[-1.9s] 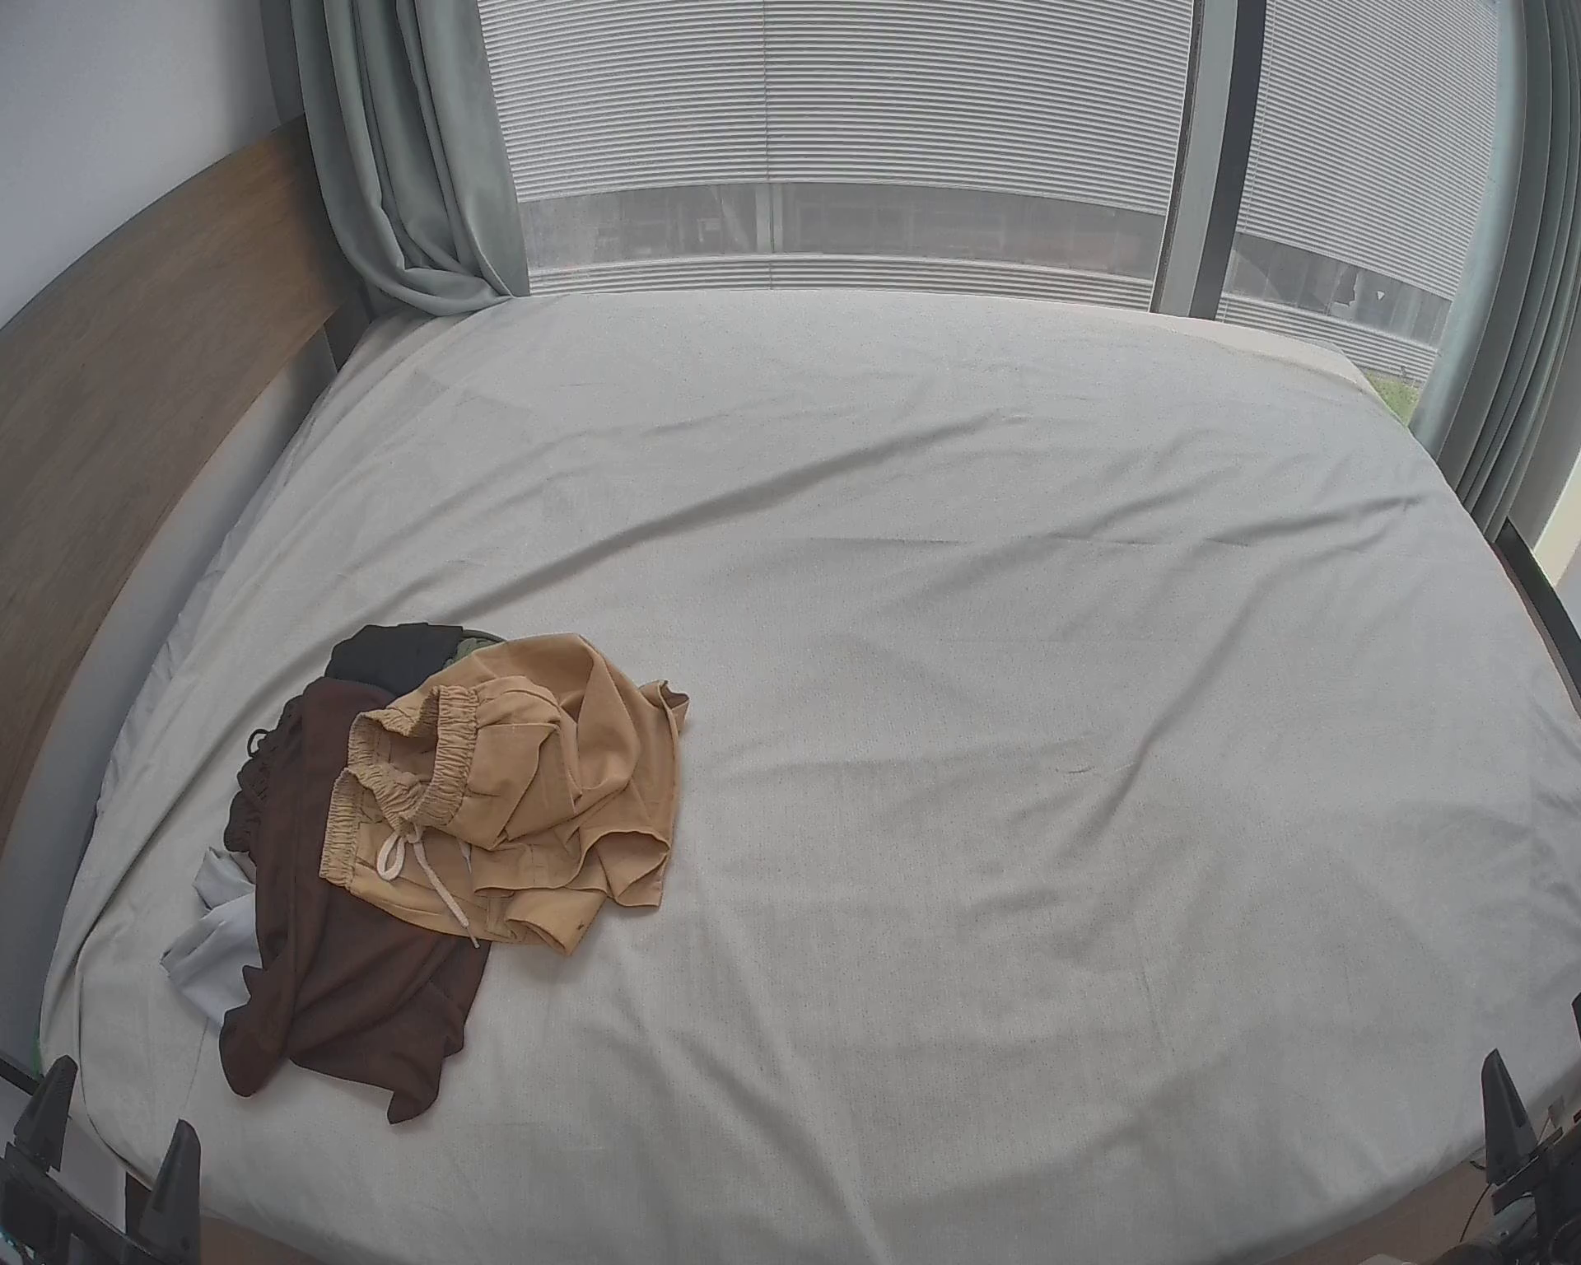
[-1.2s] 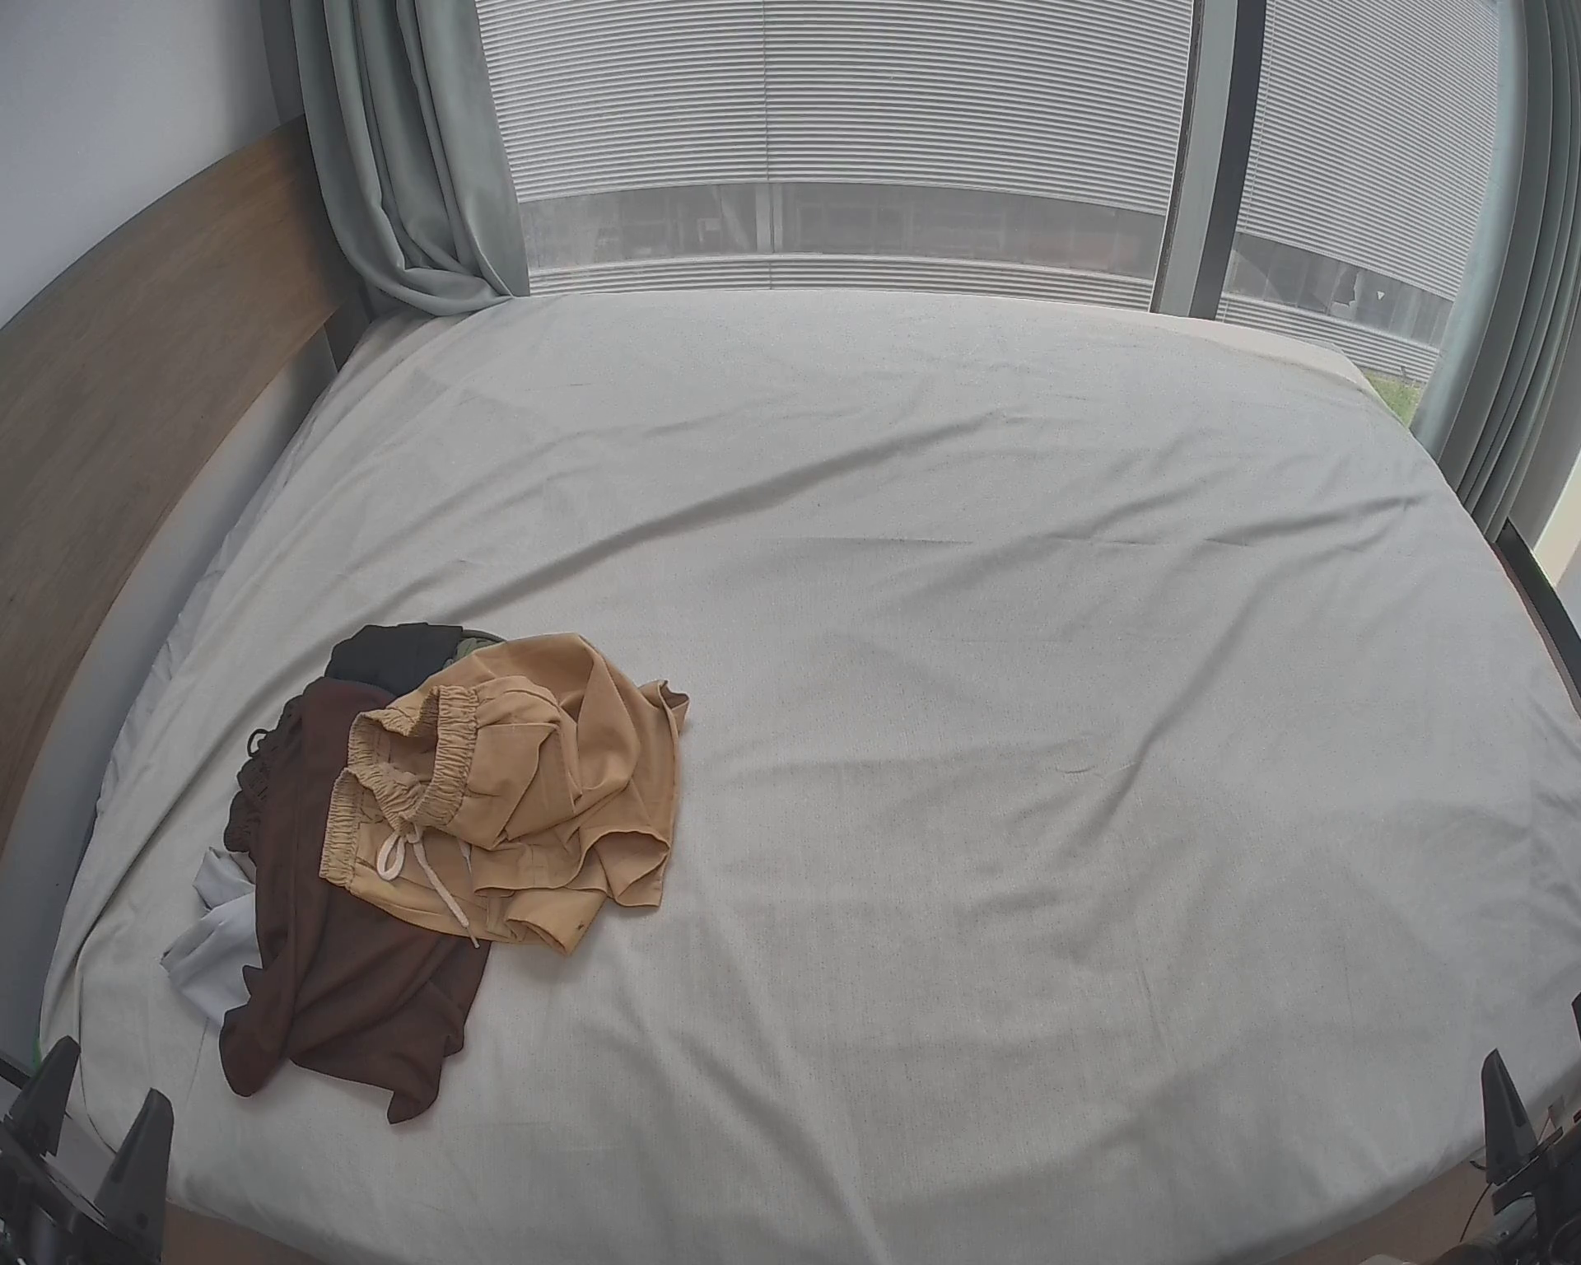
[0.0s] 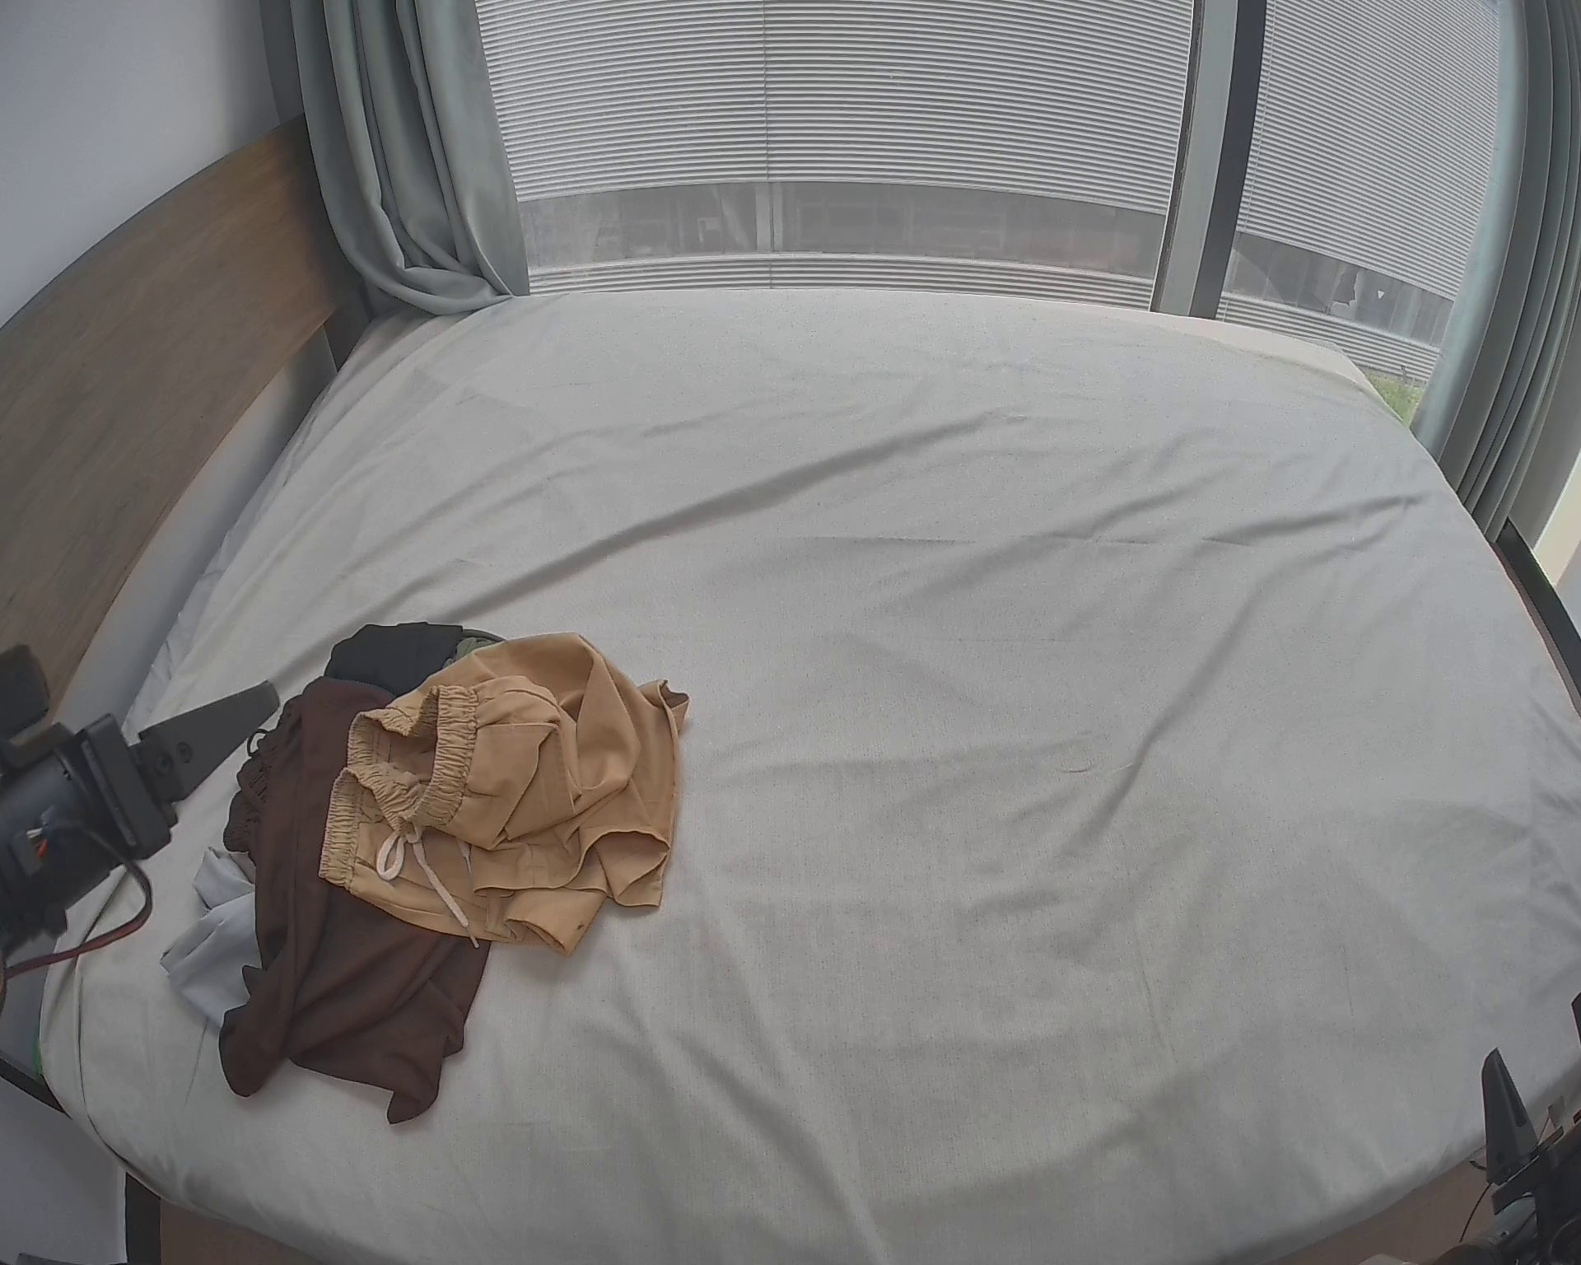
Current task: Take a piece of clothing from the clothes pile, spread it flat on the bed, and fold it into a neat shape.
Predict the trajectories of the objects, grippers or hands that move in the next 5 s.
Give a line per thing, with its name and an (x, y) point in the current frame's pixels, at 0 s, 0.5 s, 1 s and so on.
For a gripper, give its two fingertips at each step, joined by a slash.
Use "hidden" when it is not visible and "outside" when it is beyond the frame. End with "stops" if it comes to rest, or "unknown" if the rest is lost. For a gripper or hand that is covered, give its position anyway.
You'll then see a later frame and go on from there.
robot's left gripper: (186, 727)/(264, 691) (279, 715)/(363, 678) (341, 742)/(424, 709) (373, 749)/(451, 709) (407, 737)/(482, 698) (433, 729)/(505, 687) (461, 728)/(531, 689) (495, 707)/(507, 699) (506, 697)/(510, 694) (473, 648)/(476, 644) (456, 621)/(459, 617)

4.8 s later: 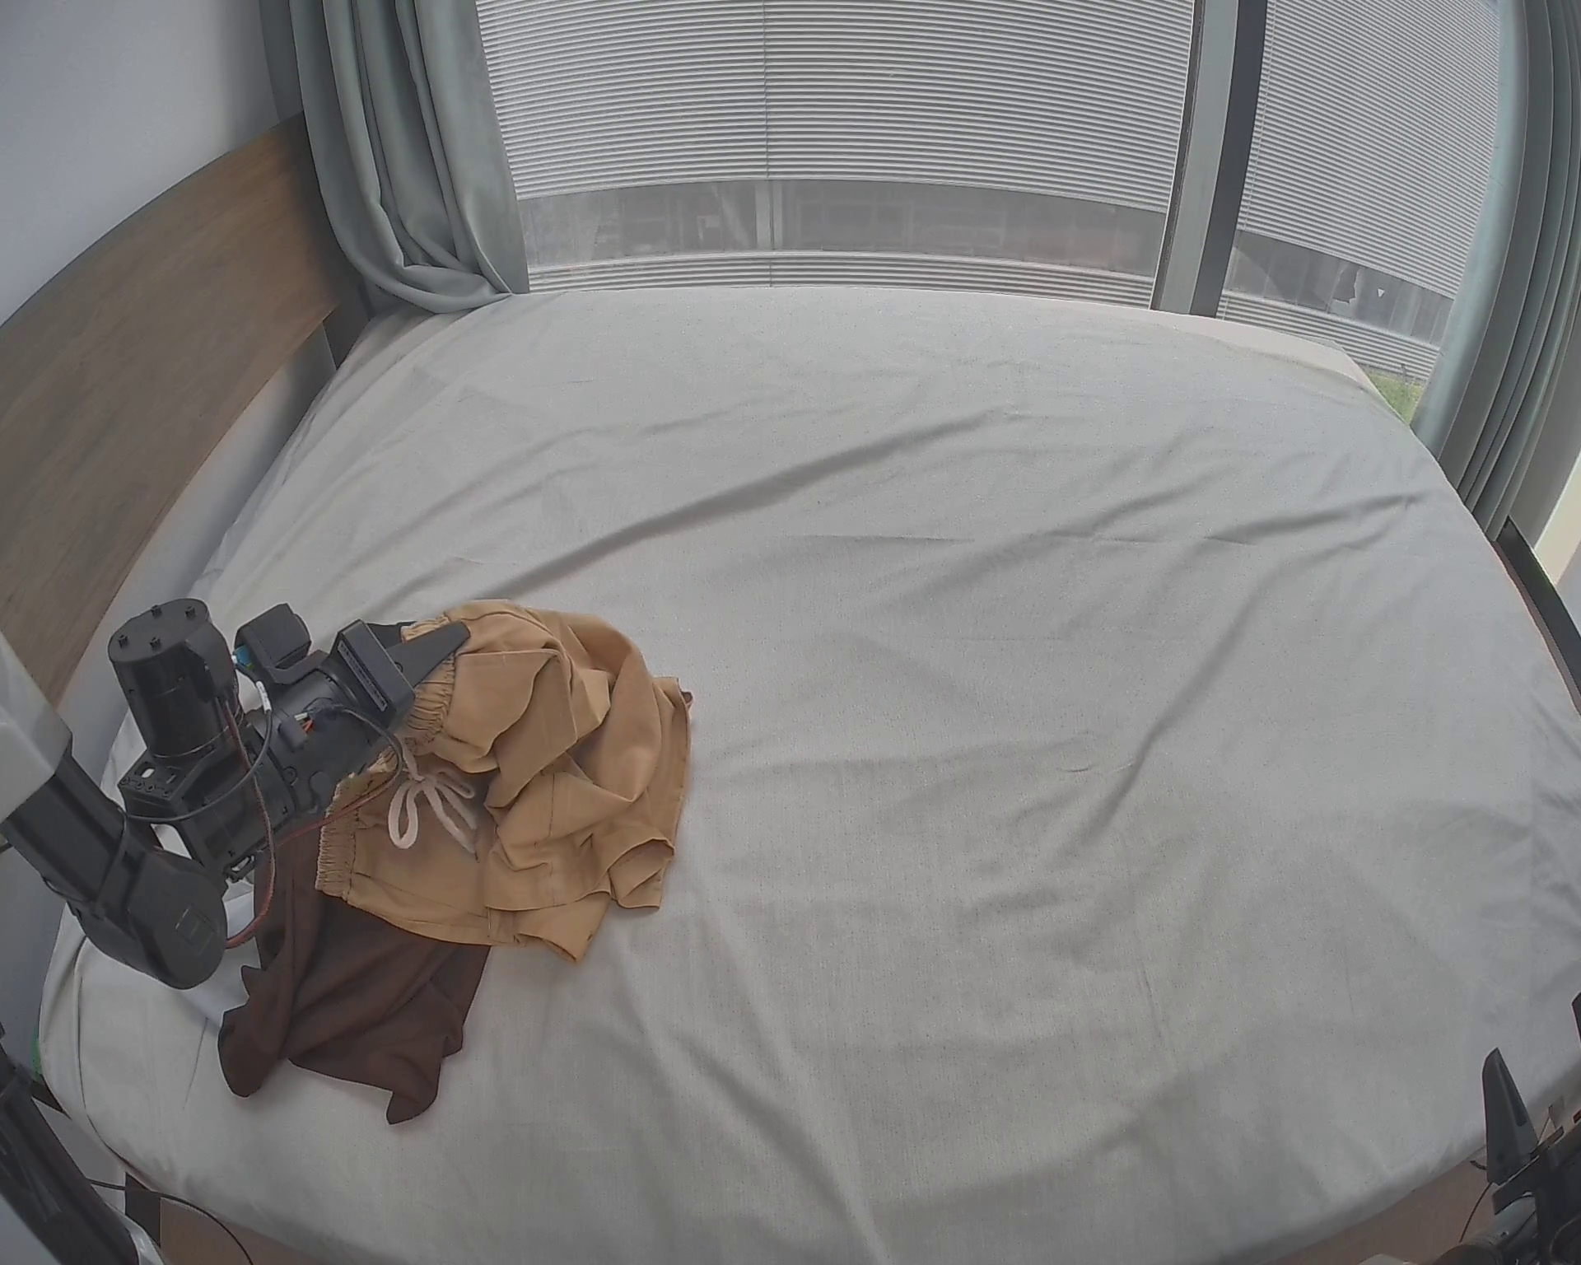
tan drawstring shorts: (514, 781) (514, 773) (521, 758) (559, 739) (613, 731) (645, 729) (752, 742) (860, 756) (897, 804) (961, 824) (992, 825)
robot's left gripper: (459, 633)/(462, 629) (458, 608)/(460, 603) (471, 547)/(472, 541) (514, 475)/(515, 467) (551, 490)/(551, 482) (595, 454)/(594, 445) (724, 409)/(721, 398) (869, 416)/(866, 404) (991, 465)/(989, 453) (1082, 447)/(1079, 433) (1183, 399)/(1178, 384)

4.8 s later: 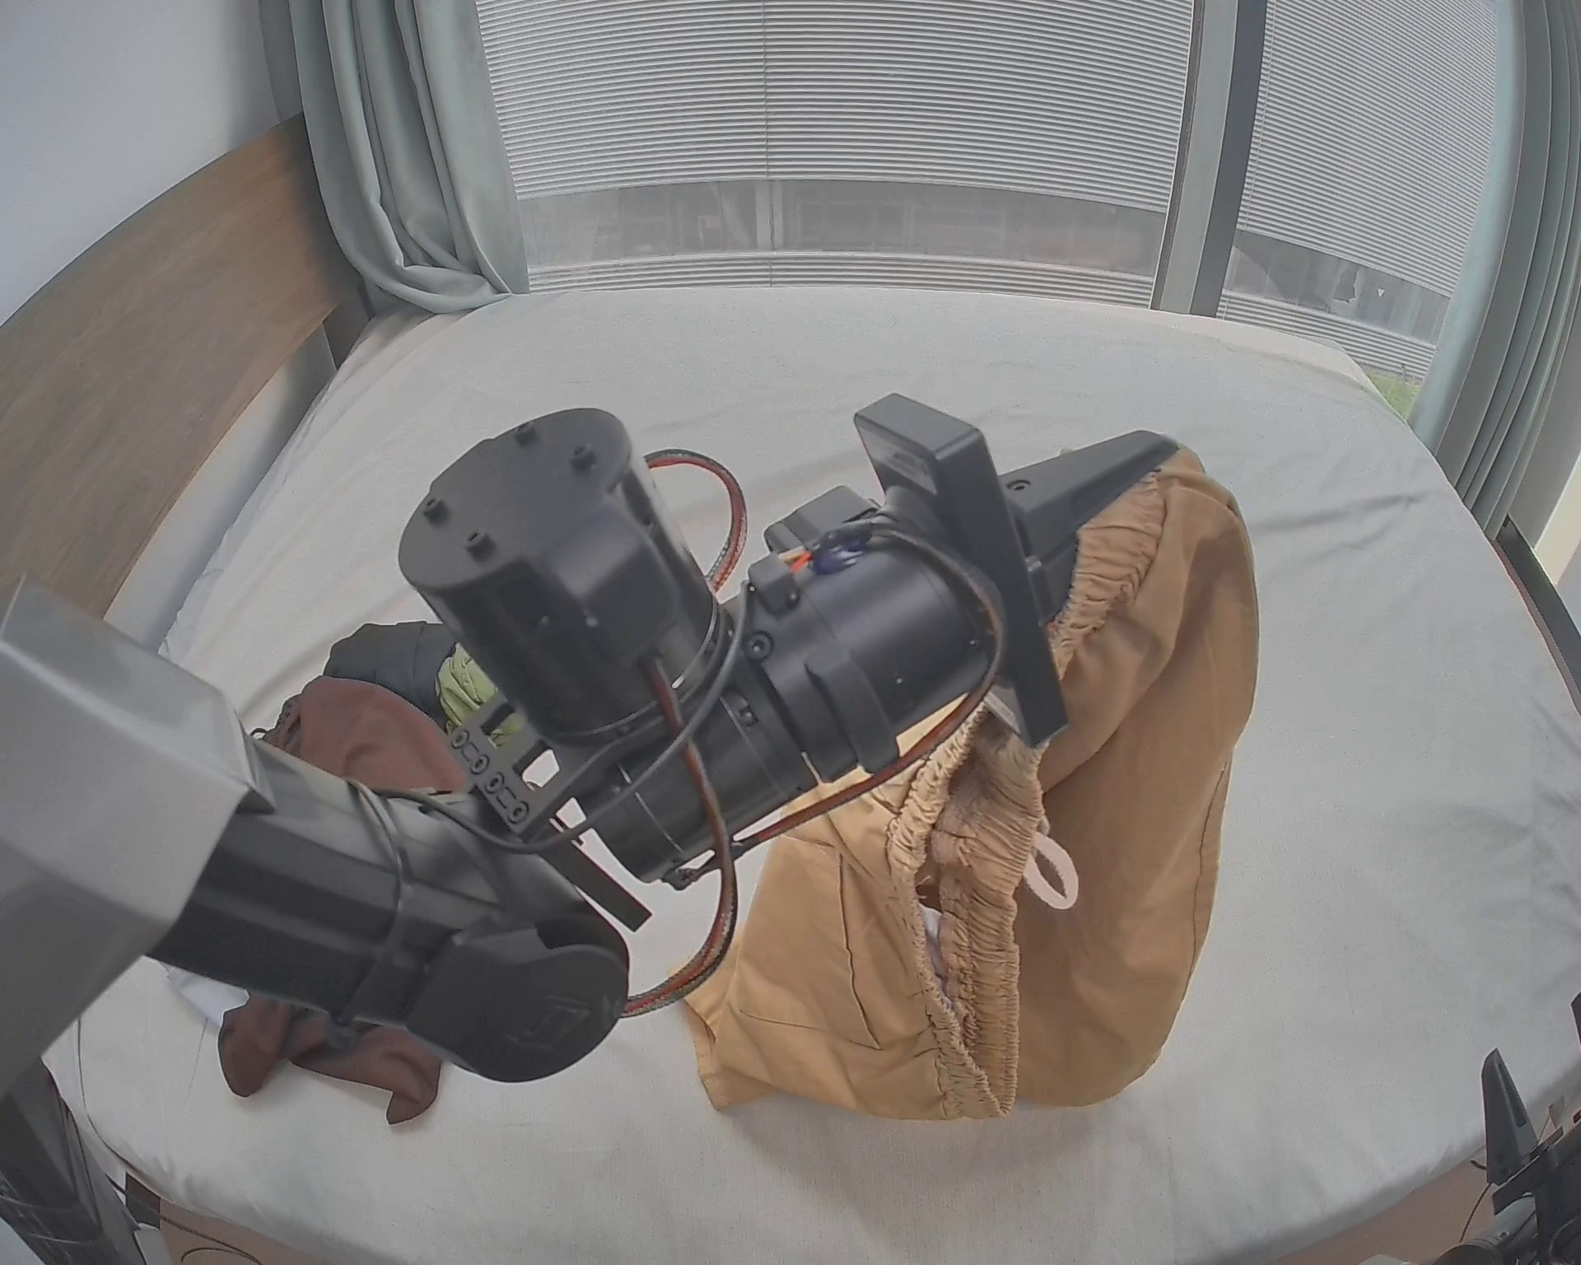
tan drawstring shorts: (1003, 830) (975, 818) (946, 805) (823, 818) (790, 865) (790, 889) stops
robot's left gripper: (1165, 451)/(1163, 437) (1155, 379)/(1150, 364) (946, 475)/(942, 463) (721, 496)/(717, 486) (671, 652)/(671, 645) (675, 789)/(678, 785) (643, 816)/(647, 813) (629, 807)/(633, 803) (621, 792)/(624, 788) (621, 786)/(624, 782) (614, 778)/(618, 774)
robot's right gripper: (1499, 1046)/(1579, 994) (1499, 1046)/(1579, 994) (1499, 1046)/(1579, 994) (1499, 1046)/(1579, 994) (1499, 1046)/(1579, 994) (1499, 1046)/(1579, 994) (1498, 1046)/(1579, 994) (1498, 1046)/(1579, 994) (1571, 982)/outside outside (1454, 733)/(1503, 707)

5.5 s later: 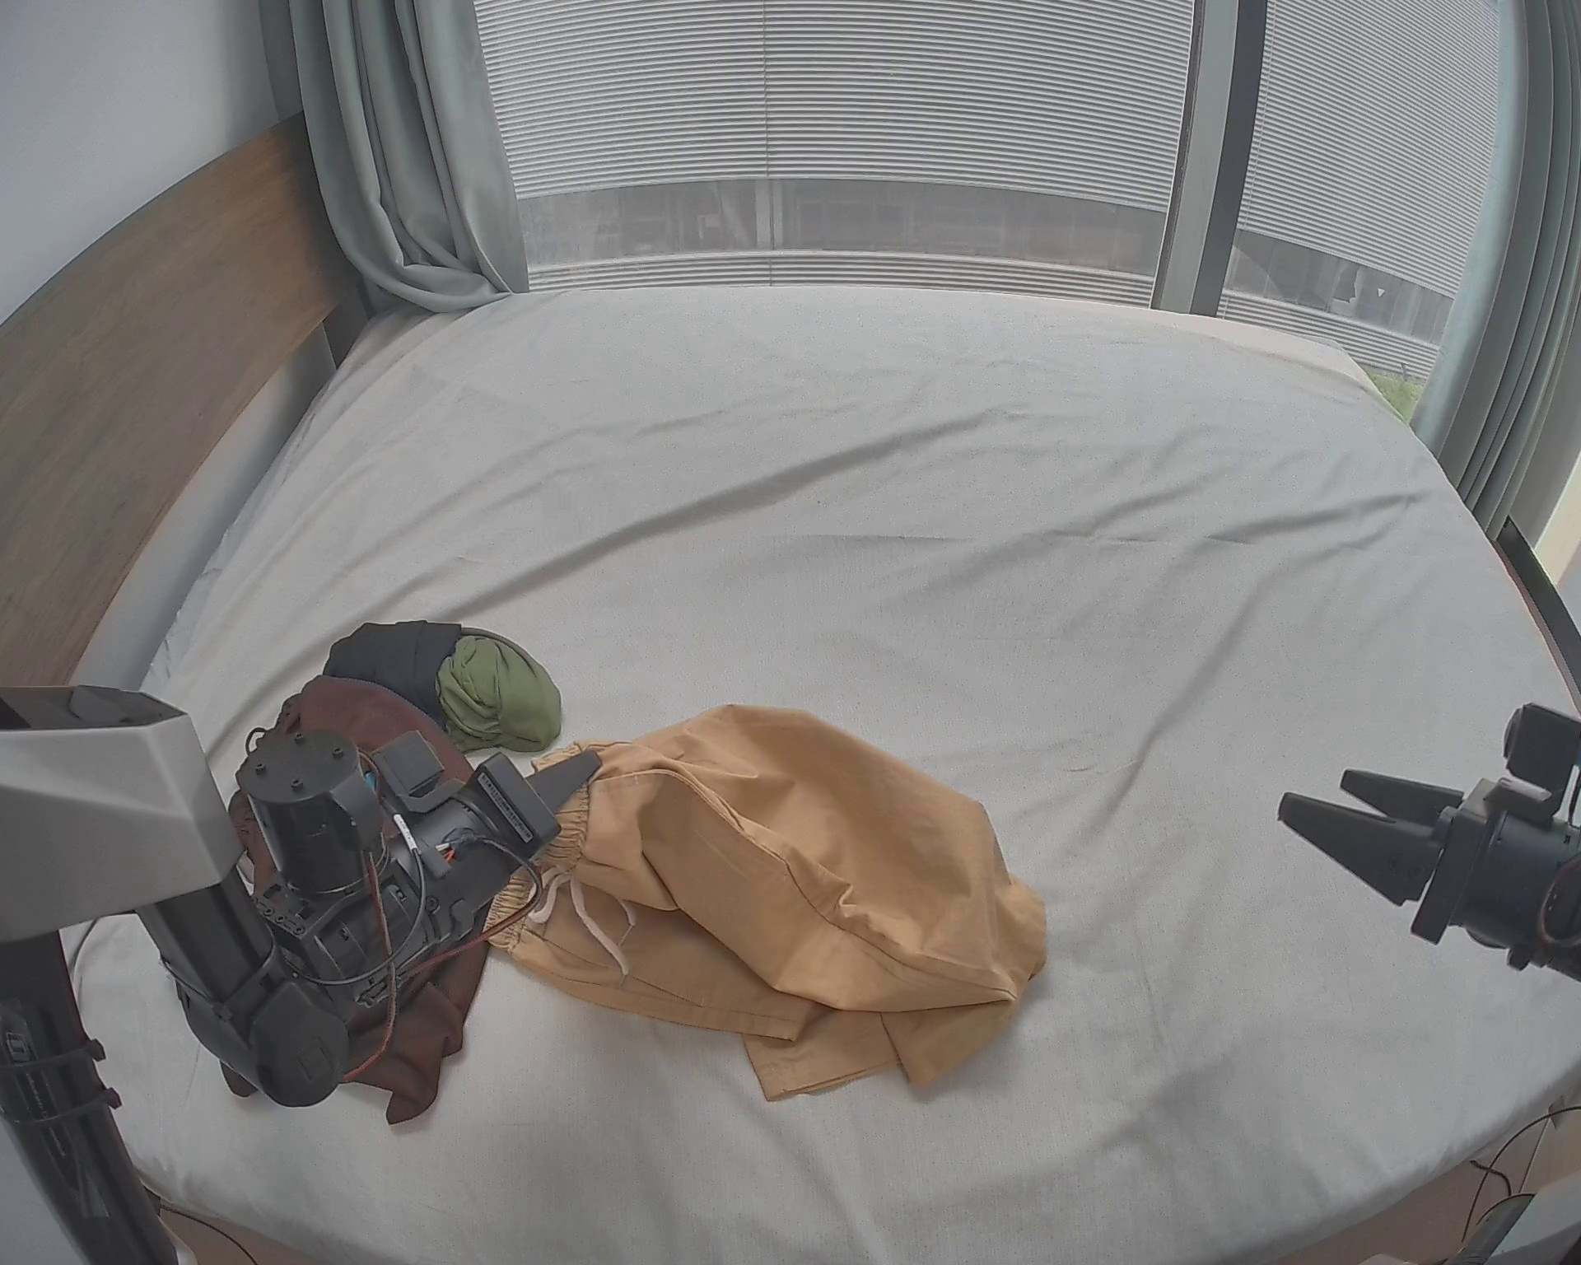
robot's left gripper: (590, 761)/(593, 757) (570, 746)/(574, 742) (558, 741)/(561, 738) (557, 742)/(560, 739) (557, 742)/(560, 738) (555, 739)/(559, 735) (550, 720)/(553, 716) stops
robot's right gripper: (1294, 791)/(1354, 767) (1198, 853)/(1263, 831) (1123, 920)/(1195, 898) (1055, 971)/(1127, 957) (1015, 1003)/(1088, 996) (972, 989)/(1044, 994) (942, 990)/(1015, 995) (929, 989)/(1001, 995) (946, 957)/(1016, 962) (907, 933)/(976, 939) (952, 933)/(956, 934)

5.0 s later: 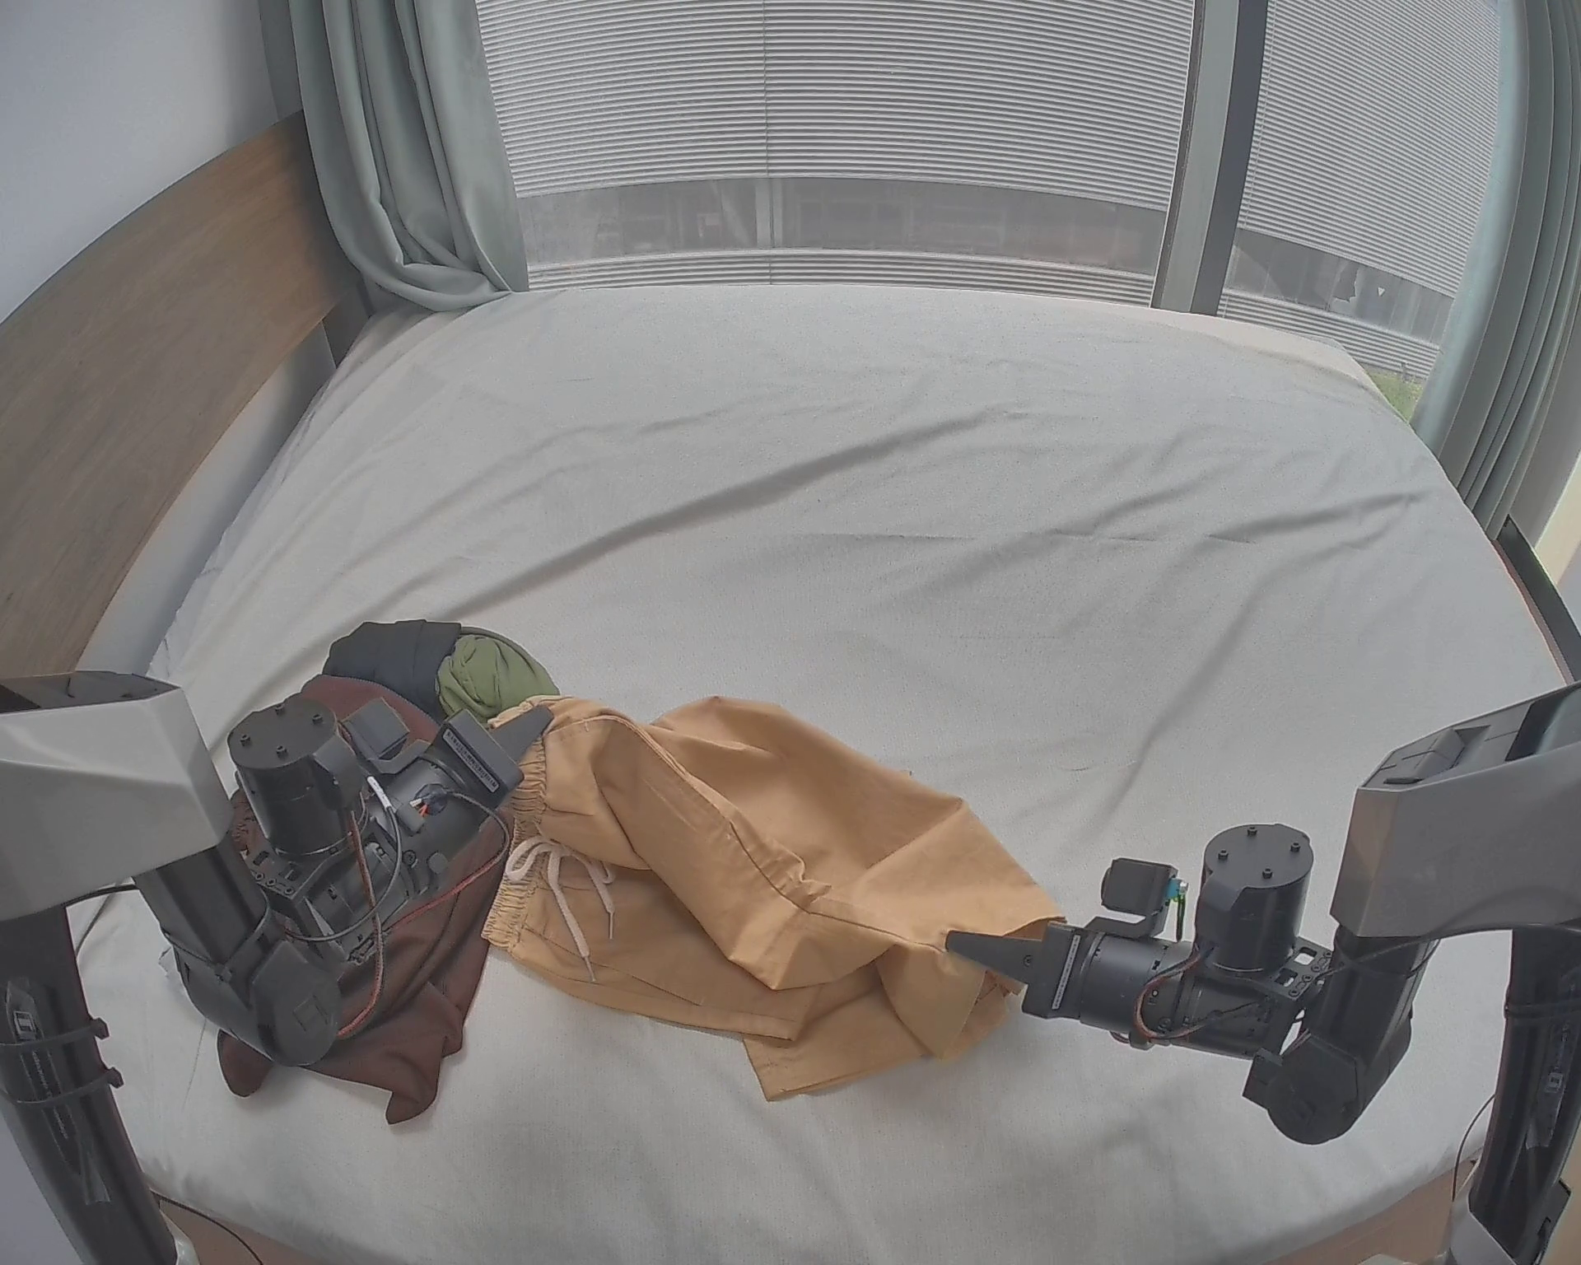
tan drawstring shorts: (763, 875) (762, 875) (758, 877) (758, 877) (763, 877) (774, 867) (790, 852) (808, 855) (810, 840) (815, 828) (817, 821)
robot's left gripper: (542, 715)/(545, 712) (547, 726)/(550, 722) (549, 729)/(552, 726) (547, 728)/(551, 725) (548, 729)/(551, 725) (573, 704)/(576, 700) (568, 676)/(571, 673) (563, 707)/(567, 704) (525, 678)/(528, 675) (521, 665)/(524, 662) (519, 654)/(522, 651)
robot's right gripper: (952, 933)/(956, 934) (1003, 863)/(1006, 864) (932, 892)/(985, 910) (891, 915)/(957, 932) (925, 909)/(929, 911) (1006, 853)/(1009, 854) (1097, 814)/(1099, 815) (1159, 763)/(1160, 765) (1201, 736)/(1202, 738) (1224, 719)/(1225, 721) (1240, 705)/(1240, 707)

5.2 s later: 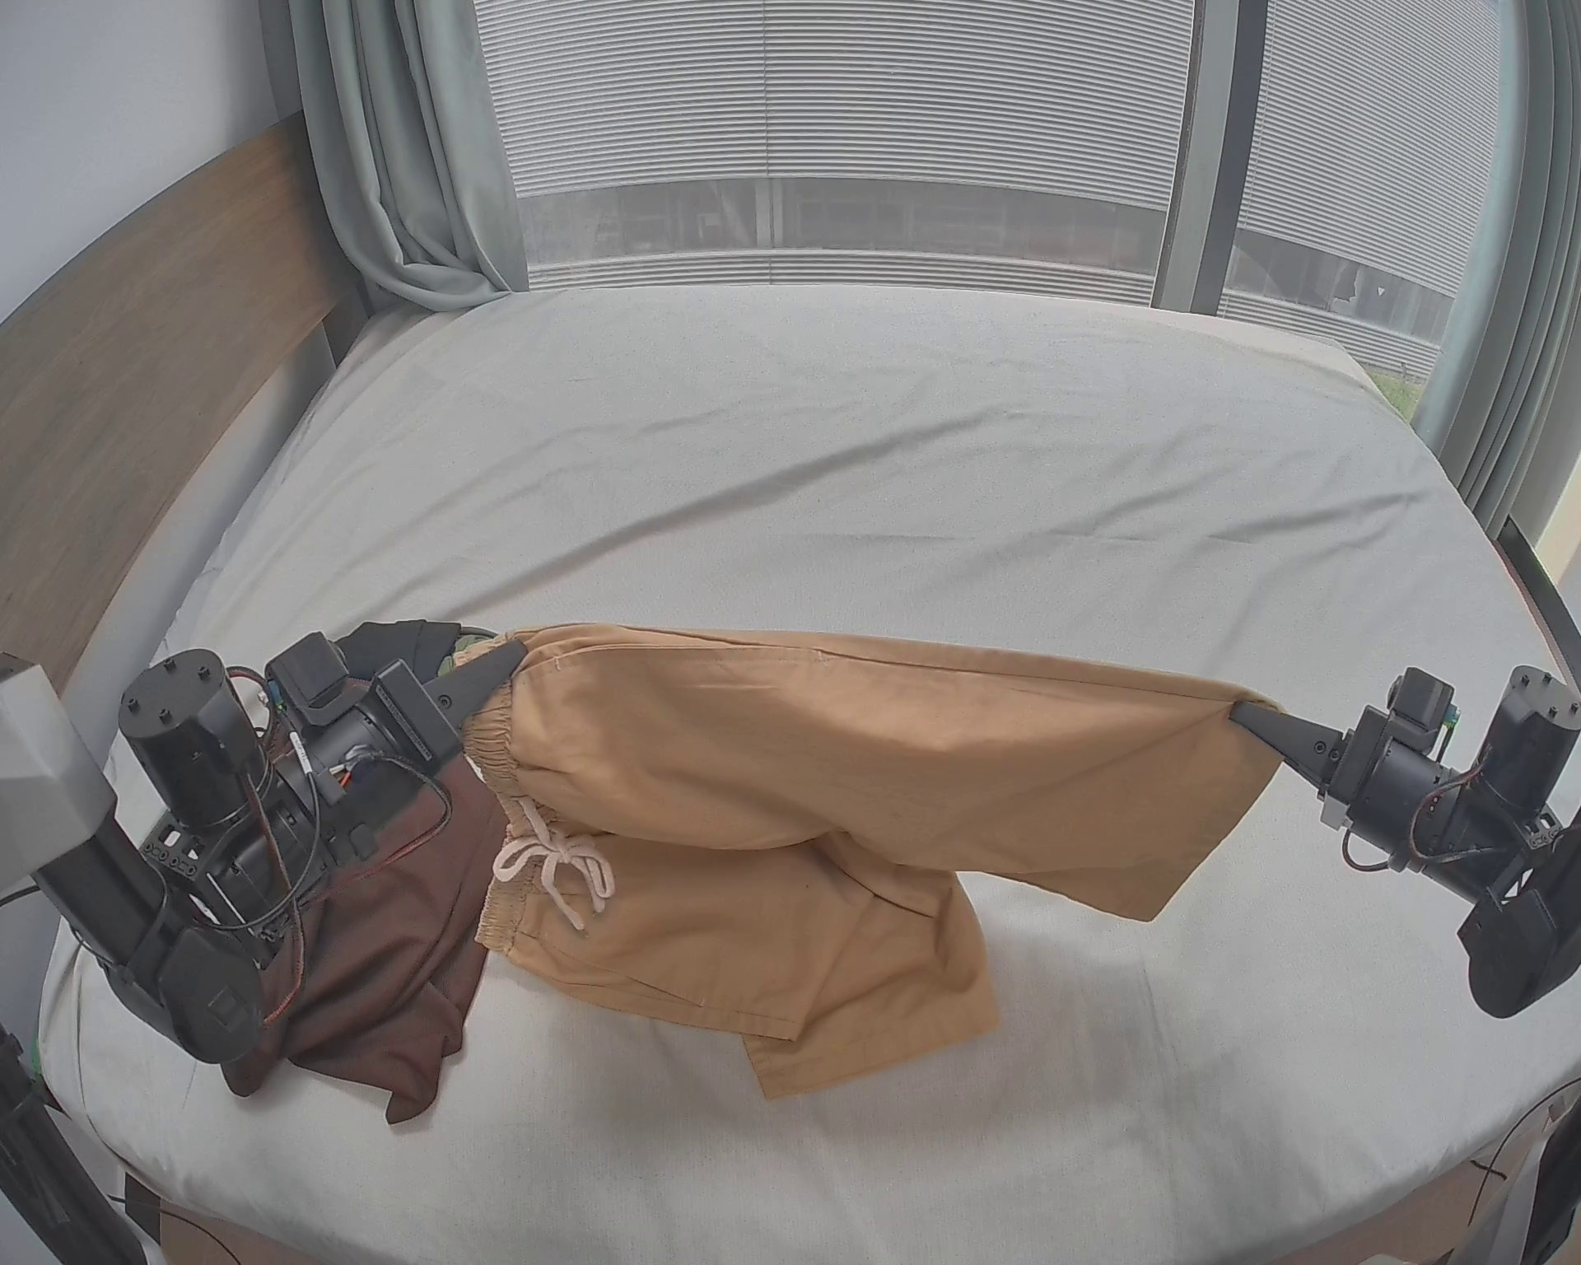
tan drawstring shorts: (818, 818) (813, 806) (813, 797) (814, 788) (807, 778) (800, 785) (781, 813) stops
robot's left gripper: (512, 649)/(515, 646) (499, 612)/(502, 609) (529, 587)/(532, 583) (550, 569)/(553, 566) (552, 551)/(555, 548) (560, 552)/(563, 549) (534, 574)/(580, 514) (512, 616)/(564, 553) (509, 736)/(569, 692) (512, 795)/(577, 762) (520, 816)/(589, 791)
robot's right gripper: (1241, 704)/(1241, 706) (1234, 693)/(1234, 695) (1200, 658)/(1200, 660) (1172, 631)/(1173, 633) (1150, 613)/(1151, 615) (1142, 609)/(1143, 611) (1134, 598)/(1156, 635) (1121, 715)/(1155, 748) (1056, 844)/(1102, 857) (1000, 952)/(1054, 949) (972, 992)/(1028, 986)

